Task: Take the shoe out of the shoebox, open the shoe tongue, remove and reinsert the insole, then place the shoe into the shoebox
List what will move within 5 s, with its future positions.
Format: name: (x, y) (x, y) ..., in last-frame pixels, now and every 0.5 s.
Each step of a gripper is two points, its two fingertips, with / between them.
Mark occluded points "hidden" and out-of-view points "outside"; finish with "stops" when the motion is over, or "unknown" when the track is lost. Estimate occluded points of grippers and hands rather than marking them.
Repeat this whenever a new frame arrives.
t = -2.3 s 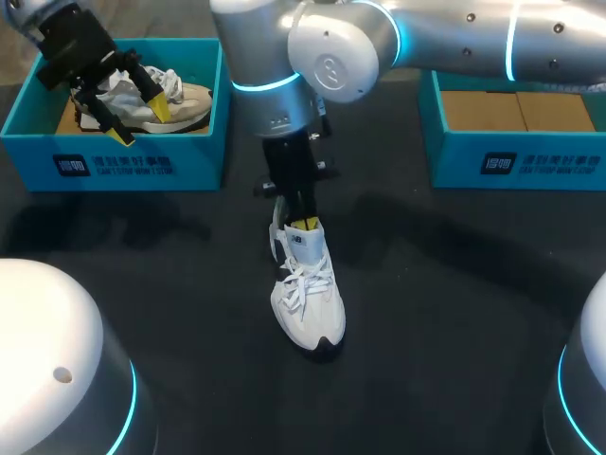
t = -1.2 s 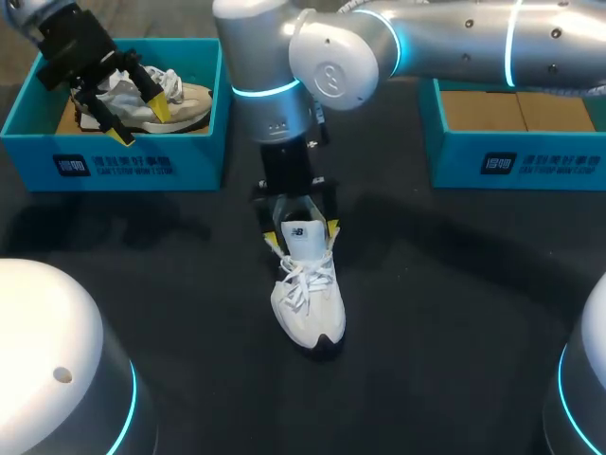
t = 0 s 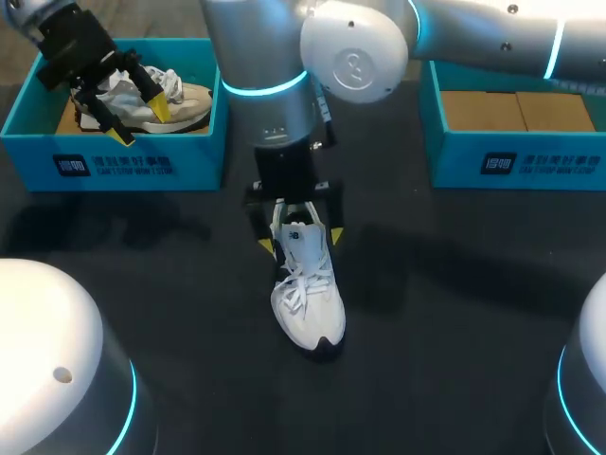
robot's right gripper: (276, 250)/(330, 242) (290, 264)/(319, 261) (302, 264)/(315, 263) (297, 253)/(308, 250) (291, 245)/(307, 241) (296, 237)/(312, 233) (289, 232)/(308, 227) (279, 220)/(298, 208) (270, 229)/(284, 202) (274, 244)/(279, 196) (283, 234)/(285, 187)

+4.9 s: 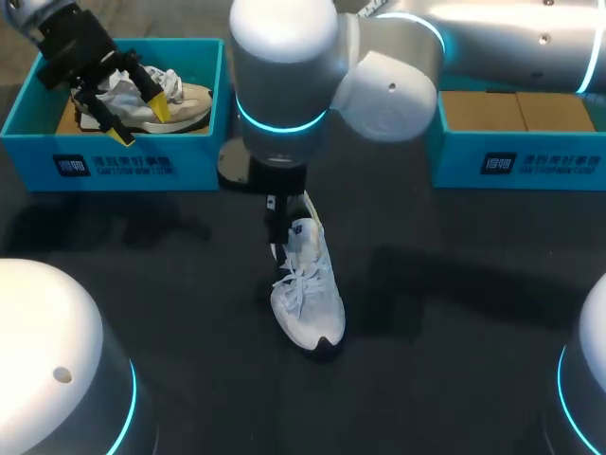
white sneaker: (307, 273) (307, 273) (307, 273) (307, 273) (307, 273) (307, 258) (308, 237) (312, 191) (314, 173) (316, 171) (356, 144)
robot's right gripper: (279, 241)/(283, 194) (290, 205)/(284, 160) (291, 199)/(283, 159) (293, 208)/(286, 172) (297, 205)/(294, 187) (296, 202)/(296, 197) (301, 171)/(301, 166) (303, 117)/(303, 112) (302, 104)/(302, 99) (302, 104)/(302, 99) (336, 71)/(336, 66)

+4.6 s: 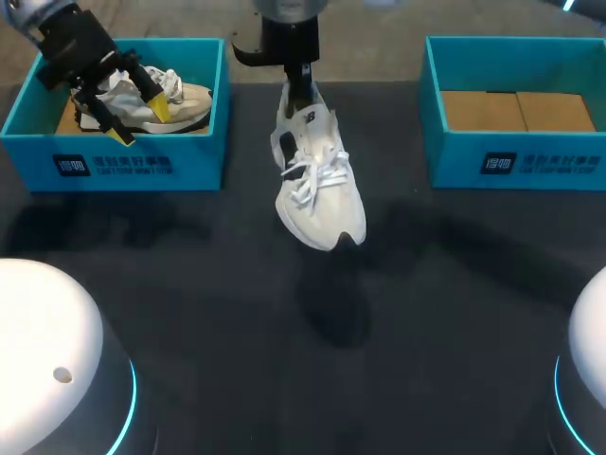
white sneaker: (316, 171) (365, 137) (457, 113) (514, 106) (529, 105) (553, 104) (592, 103) (591, 96) (580, 86) (565, 72) (550, 53)
robot's right gripper: (302, 100)/(302, 95) (351, 65)/(351, 60) (434, 38)/(433, 32) (489, 32)/(488, 27) (491, 31)/(489, 27) (527, 23)/(526, 18) (578, 36)/(577, 31) outside outside outside outside

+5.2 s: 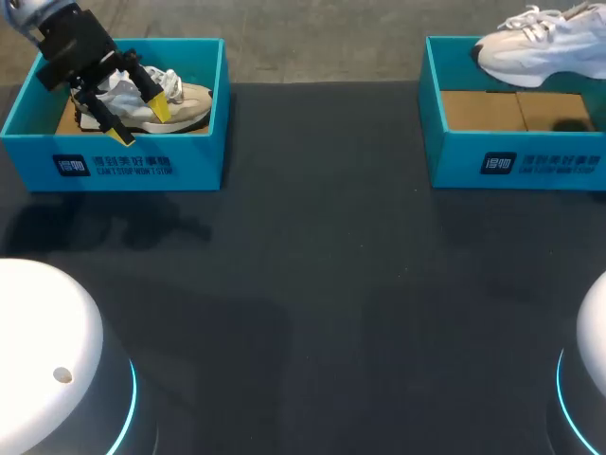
white sneaker: (549, 49) (545, 52) (536, 75) (527, 95) (525, 103) (525, 106) (525, 100) (530, 100) (536, 101) (539, 107) (539, 115)
robot's right gripper: outside outside outside outside (602, 95)/outside (601, 100)/outside (603, 92)/outside outside outside outside outside

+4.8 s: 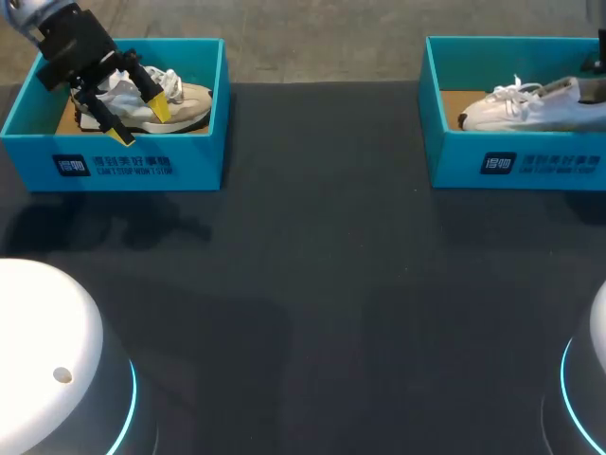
white sneaker: (540, 112) (537, 119) (535, 126) (534, 132) stops
robot's left gripper: (164, 120)/(132, 142) (164, 120)/(132, 142) (164, 120)/(132, 142) (164, 120)/(132, 142) (164, 120)/(132, 142) (164, 120)/(132, 142) (164, 120)/(132, 142) (150, 117)/(117, 133) (101, 96)/(62, 103) (83, 95)/(38, 87) (87, 94)/(42, 86)
robot's right gripper: outside outside outside outside (602, 132)/outside (599, 111)/outside (588, 95)/outside stops

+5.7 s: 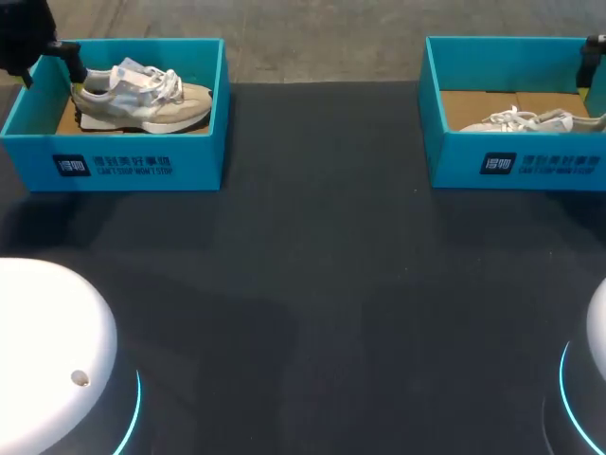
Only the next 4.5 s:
beige and white sneaker: (140, 100) (140, 100) (140, 100) (140, 100) (140, 100) (140, 100) (139, 99) (135, 87) (129, 72) (121, 36)
robot's left gripper: (77, 91)/(30, 85) (79, 86)/(34, 82) (86, 76)/(44, 72) (84, 71)/(54, 69) (88, 79)/(62, 77) (93, 93)/(66, 92) (85, 98)/(71, 97) (76, 95)/(70, 95) (68, 75)/(61, 75) (57, 42)/(50, 42)

